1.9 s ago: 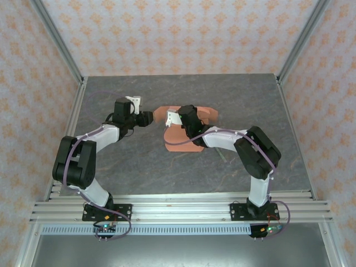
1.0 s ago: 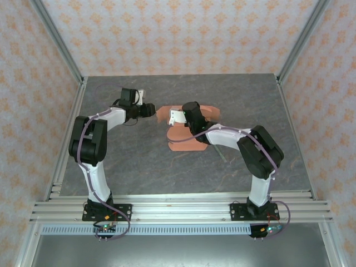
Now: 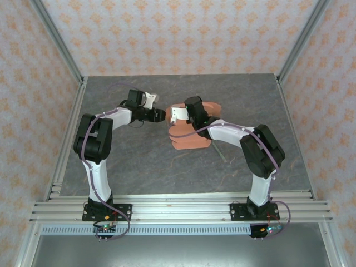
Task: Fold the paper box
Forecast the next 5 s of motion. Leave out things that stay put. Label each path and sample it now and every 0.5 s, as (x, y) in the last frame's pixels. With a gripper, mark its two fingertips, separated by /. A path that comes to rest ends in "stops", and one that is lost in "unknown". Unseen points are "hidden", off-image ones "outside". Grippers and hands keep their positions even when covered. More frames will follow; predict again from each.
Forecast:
robot's left gripper: (159, 115)/(166, 116) (162, 117)/(168, 118) (164, 118)/(170, 120) (165, 116)/(171, 119) (167, 112)/(172, 115) (168, 111)/(174, 114) (171, 111)/(176, 114) (171, 111)/(176, 114) (171, 110)/(177, 113) (172, 109)/(177, 112) (174, 109)/(179, 111)

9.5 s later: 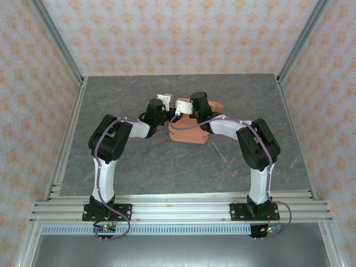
salmon paper box: (193, 121) (192, 121) (191, 121) (190, 121) (189, 121) (189, 122) (188, 122) stops
robot's left gripper: (175, 108)/(182, 109) (173, 107)/(181, 108) (175, 107)/(181, 108) (174, 105)/(178, 105) (173, 105)/(178, 105) (173, 106)/(178, 106) (173, 105)/(177, 105) (173, 105)/(174, 105) (171, 105)/(173, 105) (168, 106)/(175, 105) (167, 110)/(174, 110)

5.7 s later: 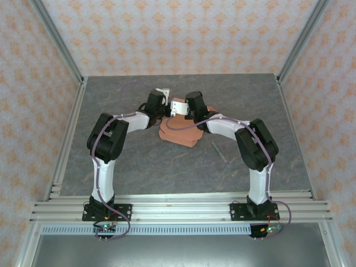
robot's left gripper: (171, 106)/(175, 106) (172, 105)/(176, 106) (173, 105)/(174, 105) (168, 108)/(169, 108) (161, 107)/(162, 107) (161, 108)/(161, 108) (161, 110)/(162, 110) (160, 111)/(161, 111) (161, 111)/(164, 112) (161, 113)/(165, 113) (162, 116)/(166, 117)
robot's right gripper: (187, 102)/(187, 102) (187, 101)/(187, 101) (186, 102)/(187, 100) (184, 105)/(188, 95) (185, 100)/(198, 94) (183, 100)/(196, 100) (182, 101)/(192, 104) (186, 101)/(189, 104) (188, 102)/(191, 105) stops

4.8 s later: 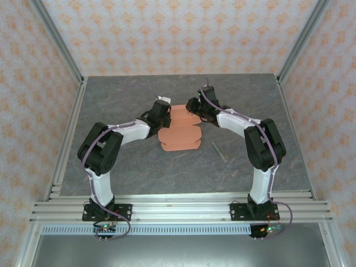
robot's left gripper: (162, 113)/(166, 114) (162, 116)/(166, 117) (162, 114)/(167, 116) (163, 113)/(166, 114) (164, 111)/(165, 111) (165, 111)/(166, 111) (166, 111)/(167, 111) (162, 108)/(162, 108) stops
robot's right gripper: (188, 105)/(192, 106) (188, 105)/(192, 106) (188, 105)/(192, 106) (189, 105)/(193, 105) (187, 104)/(194, 106) (187, 104)/(196, 107) (193, 101)/(204, 105) (196, 120)/(208, 123) (192, 118)/(203, 121) (188, 113)/(195, 115) (185, 115)/(192, 117)

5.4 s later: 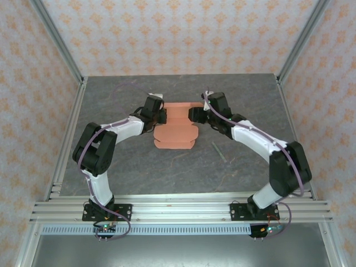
robot's right gripper: (191, 112)/(201, 112) (218, 99)/(228, 100) (206, 111)/(213, 110) (197, 113)/(203, 111) (193, 116)/(198, 113) (191, 116)/(196, 112) (189, 114)/(194, 111) (190, 111)/(194, 109) (195, 108)/(196, 108) (196, 107)/(198, 107) (182, 110)/(196, 109)

